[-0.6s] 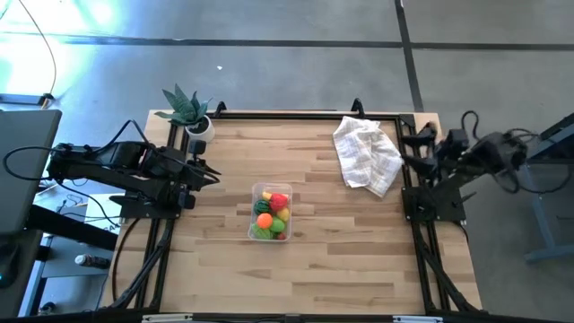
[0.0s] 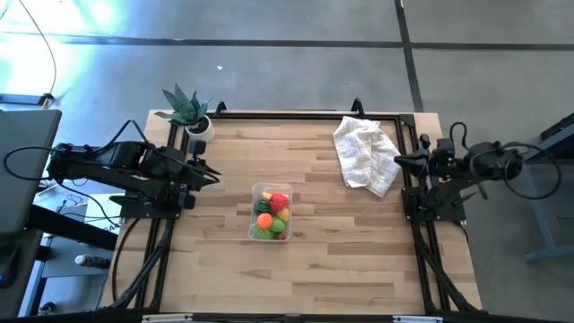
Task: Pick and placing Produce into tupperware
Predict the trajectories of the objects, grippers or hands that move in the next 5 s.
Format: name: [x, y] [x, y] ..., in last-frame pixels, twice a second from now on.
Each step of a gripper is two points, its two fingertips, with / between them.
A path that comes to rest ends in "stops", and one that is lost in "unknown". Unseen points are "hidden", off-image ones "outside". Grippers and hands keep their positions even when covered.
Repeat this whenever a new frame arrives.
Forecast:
robot's left gripper: [221, 175]/[220, 181] [221, 176]/[220, 181] [221, 175]/[220, 181] [221, 176]/[220, 181] [221, 176]/[220, 181] [228, 171]/[227, 177] [231, 169]/[230, 176] [160, 152]/[159, 159] [159, 160]/[158, 167] [196, 179]/[195, 186] [220, 192]/[219, 198]
robot's right gripper: [392, 160]/[392, 160] [381, 174]/[381, 174] [368, 190]/[368, 190] [363, 199]/[363, 199] stops

